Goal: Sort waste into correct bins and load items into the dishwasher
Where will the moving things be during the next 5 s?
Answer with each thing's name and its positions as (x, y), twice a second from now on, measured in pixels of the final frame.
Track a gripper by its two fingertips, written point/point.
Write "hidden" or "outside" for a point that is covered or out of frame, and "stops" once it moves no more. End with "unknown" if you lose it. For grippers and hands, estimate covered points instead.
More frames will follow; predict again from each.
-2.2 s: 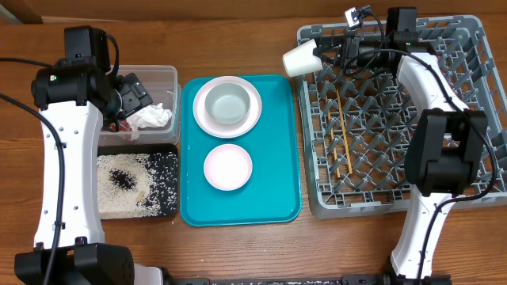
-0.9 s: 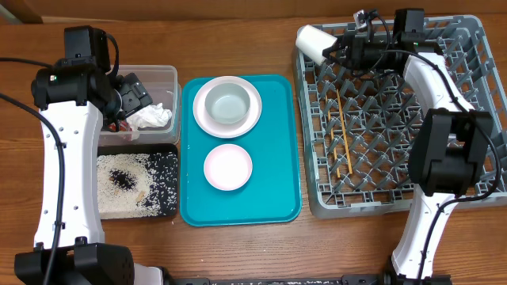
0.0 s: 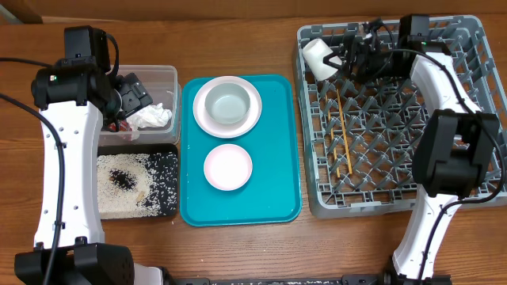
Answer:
white cup: (321, 59) (318, 69) hidden hidden (318, 71) stops
robot's right gripper: (325, 62)/(337, 69) (339, 51)/(360, 56) (274, 87)/(306, 76) (208, 135)/(235, 113) (215, 136)/(230, 123) (203, 177)/(217, 163) (207, 192)/(218, 179) (209, 187)/(215, 181) (211, 189)/(216, 183) (214, 187)/(216, 185) (215, 185)/(215, 185)

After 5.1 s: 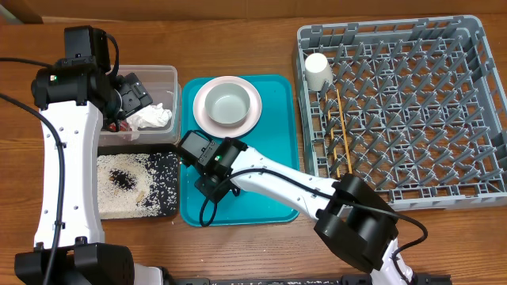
small pink bowl: hidden (262, 102) (294, 79) (321, 66) (327, 71) (318, 76) (318, 80) (319, 83) (325, 90) (330, 97) (332, 100)
robot's right gripper: (216, 185)/(216, 185) (227, 146)/(227, 146) (298, 73)/(298, 73) (343, 75)/(343, 75) (339, 78)/(339, 78) (331, 81)/(331, 81) (329, 89)/(329, 89) (328, 92)/(328, 92) (343, 91)/(342, 88) (364, 82)/(364, 82) (364, 74)/(368, 75)

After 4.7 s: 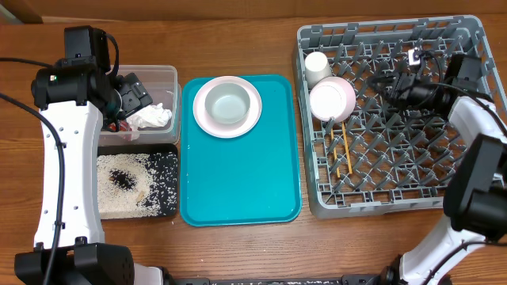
robot's right gripper: (367, 80)/(369, 82) (337, 90)/(344, 90) (332, 95)/(341, 94) (330, 99)/(330, 99) (341, 89)/(341, 89) (315, 87)/(321, 86) (235, 106)/(244, 100) (201, 121)/(209, 110) (212, 110)/(223, 95) (209, 120)/(220, 104) (214, 126)/(224, 111)

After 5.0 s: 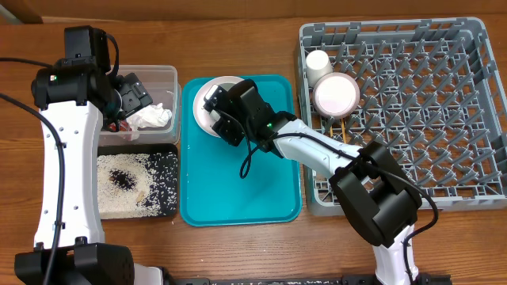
grey bowl: (227, 104) (227, 105) (234, 109) (233, 108) (233, 108) (233, 108) (233, 108) (233, 108) (233, 108) (233, 108) (265, 117)
robot's right gripper: (214, 126)/(224, 111) (226, 129)/(236, 114) (229, 131)/(241, 117) (217, 126)/(228, 112) (216, 124)/(223, 114) (218, 126)/(223, 119) (221, 128)/(225, 123) (222, 127)/(224, 124) (223, 128)/(225, 126) (221, 123)/(221, 122) (233, 113)/(234, 113)

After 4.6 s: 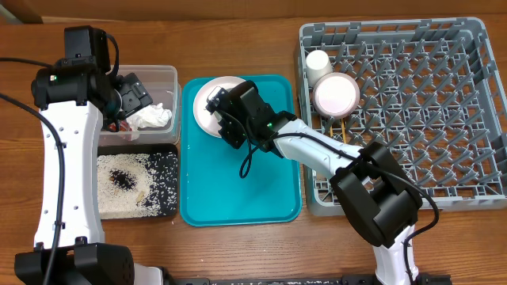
grey bowl: (233, 108) (273, 119) (313, 130) (330, 142) (332, 151) (337, 152) (339, 153) (338, 154) (335, 154) stops
robot's right gripper: (221, 123)/(221, 122) (245, 115)/(245, 115) (323, 138)/(323, 138) (334, 131)/(334, 131) (347, 137)/(347, 137) (353, 137)/(353, 137) (351, 139)/(351, 140) (349, 140)/(349, 141) (345, 144)/(345, 144) (349, 139)/(349, 139) (352, 136)/(352, 137)

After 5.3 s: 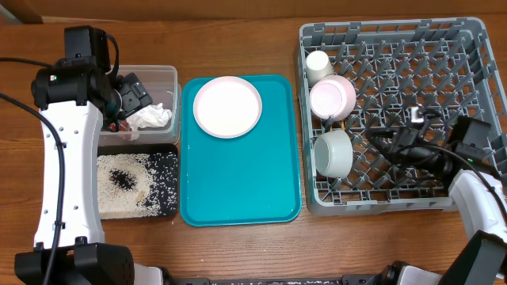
robot's right gripper: (366, 132)/(367, 133) (386, 122)/(389, 126) (347, 134)/(347, 135) (321, 157)/(321, 157) (338, 158)/(339, 158) (353, 147)/(354, 147) (325, 147)/(326, 147) (280, 132)/(314, 134) (263, 114)/(296, 111) (224, 118)/(250, 109) (233, 97)/(259, 90)

